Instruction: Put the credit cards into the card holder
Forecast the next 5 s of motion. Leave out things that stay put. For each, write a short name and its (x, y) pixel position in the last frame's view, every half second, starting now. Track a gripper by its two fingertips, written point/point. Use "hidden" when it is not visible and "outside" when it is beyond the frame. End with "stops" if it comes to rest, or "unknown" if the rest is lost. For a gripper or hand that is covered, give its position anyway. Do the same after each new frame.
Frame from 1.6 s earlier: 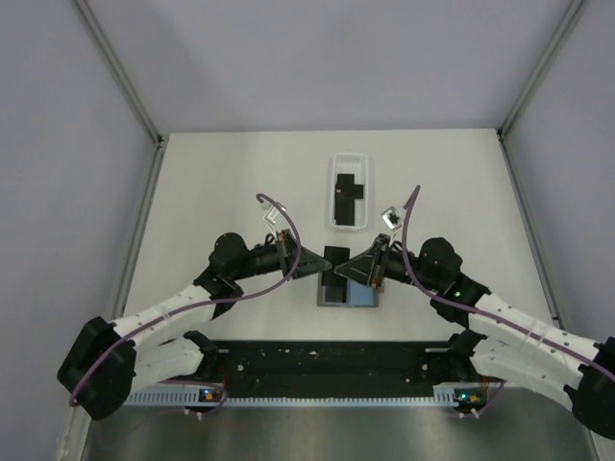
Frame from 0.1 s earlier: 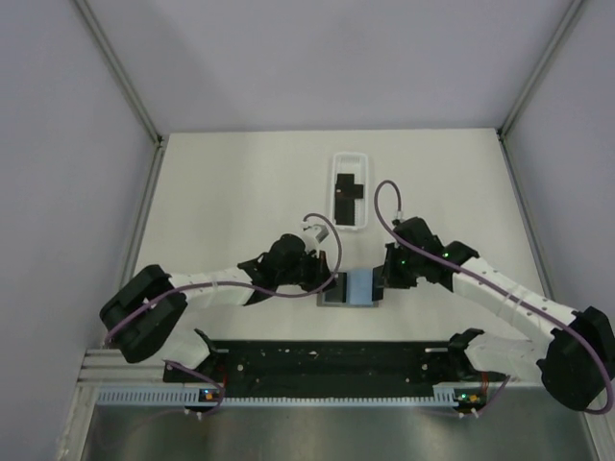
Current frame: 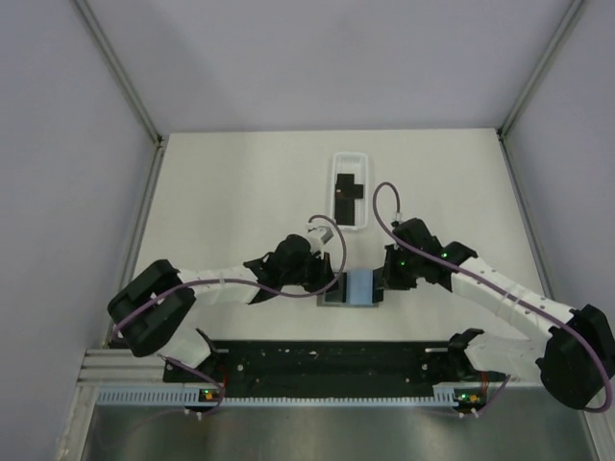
grey card holder with blue sleeves: (348, 290) (346, 289) (344, 288) (342, 287) (341, 287) (339, 289) (337, 290) stops
black credit card: (378, 284) (378, 289) (378, 293) (377, 292) (376, 292) (376, 291) (376, 284) (371, 290) (364, 298) (361, 298) (358, 298)
robot's left gripper: (341, 287)/(341, 287) (359, 285)/(359, 285) (362, 291)/(362, 291) (362, 285)/(362, 285) (356, 282)/(356, 282) (344, 286)/(344, 286) stops
robot's right gripper: (378, 286)/(378, 286) (383, 295)/(383, 295) (379, 294)/(379, 294) (378, 293)/(378, 293) (377, 293)/(377, 293) (376, 293)/(376, 293) (379, 286)/(379, 286) (363, 296)/(363, 296) (363, 299)/(363, 299) (363, 301)/(363, 301) (359, 297)/(359, 297)

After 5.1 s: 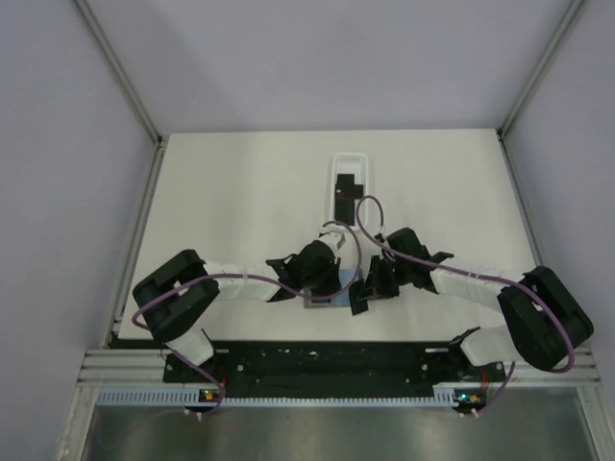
black credit card: (358, 298) (355, 294) (352, 290) (352, 288) (351, 287) (341, 288) (332, 286) (329, 282) (335, 285) (342, 289) (340, 289)
robot's left gripper: (339, 287)/(339, 287) (339, 287)/(339, 287) (334, 288)/(334, 288) (312, 274)/(314, 275) (295, 291)/(295, 291) (301, 290)/(301, 290) stops
robot's right gripper: (359, 297)/(359, 297) (354, 290)/(354, 290) (350, 290)/(350, 290) (347, 290)/(347, 290) (346, 288)/(346, 288) (338, 288)/(338, 288) (331, 287)/(331, 287) (327, 284)/(327, 284) (338, 287)/(338, 287) stops

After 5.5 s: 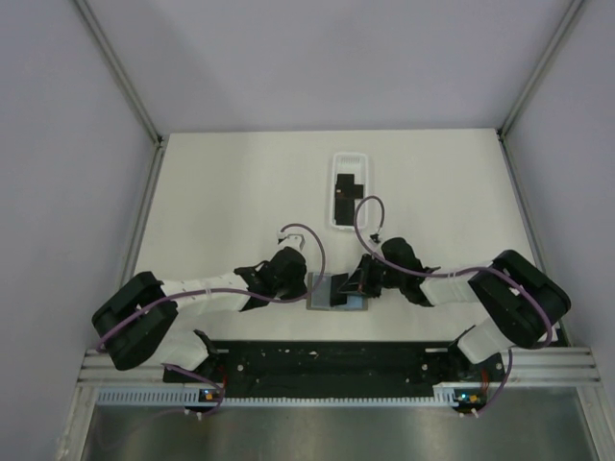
robot's right gripper: (338, 290)/(338, 290) (340, 295)/(340, 295) (334, 297)/(334, 297) (328, 285)/(338, 288) (343, 289)/(353, 291) (346, 290)/(351, 290) (335, 293)/(338, 293) (330, 296)/(333, 296) (339, 268)/(359, 266) (368, 288)/(387, 286) (382, 288)/(382, 288)

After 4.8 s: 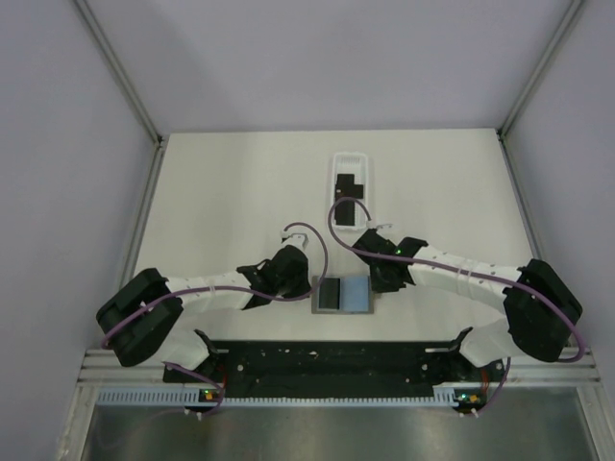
grey card holder with blue sleeves: (343, 295) (337, 294) (328, 298) (327, 302) (331, 302) (329, 300) stops
robot's left gripper: (310, 290)/(310, 290) (310, 290)/(310, 290) (313, 291)/(313, 291) (299, 298)/(299, 298) (275, 295)/(275, 295) (269, 286)/(269, 286) (302, 264)/(302, 264) (322, 282)/(322, 282) (307, 299)/(307, 299) stops
robot's right gripper: (382, 288)/(382, 288) (352, 275)/(352, 275) (306, 291)/(306, 291) (299, 300)/(301, 300) (296, 310)/(301, 310) (295, 289)/(303, 286) (329, 300)/(330, 300) (323, 302)/(324, 302) (323, 302)/(324, 302) (332, 291)/(346, 289) (336, 304)/(350, 302)

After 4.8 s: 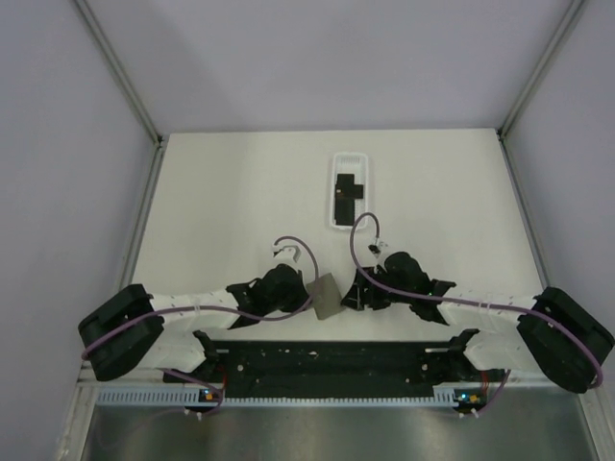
grey card holder with blue sleeves: (327, 297) (326, 295) (340, 267) hidden hidden (346, 289) stops
robot's left gripper: (310, 299)/(310, 299) (311, 298)/(311, 298) (301, 291)/(302, 291) (289, 282)/(290, 282) (288, 284)/(288, 284) (290, 284)/(291, 284) (313, 285)/(313, 285) (321, 295)/(321, 295) (326, 291)/(326, 291) (320, 288)/(320, 288) (350, 275)/(350, 275)
robot's right gripper: (342, 302)/(356, 300) (334, 305)/(338, 304) (352, 279)/(352, 279) (382, 280)/(382, 280) (360, 294)/(362, 293) (323, 294)/(334, 290) (379, 271)/(388, 271) (382, 276)/(387, 276) (363, 290)/(366, 290) (367, 294)/(371, 294) (378, 290)/(382, 290)

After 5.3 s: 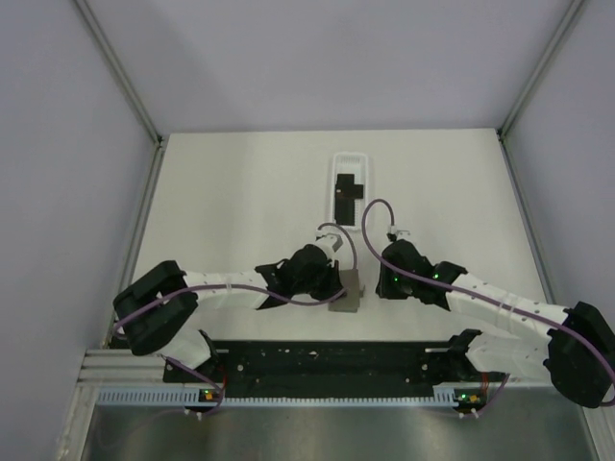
robot's right gripper: (378, 290)/(382, 290) (375, 288)/(381, 288) (373, 287)/(377, 288) (364, 287)/(367, 287) (357, 286)/(360, 286) (356, 285)/(359, 285) (355, 281)/(359, 281) (355, 284)/(358, 284) (352, 285)/(356, 285) stops

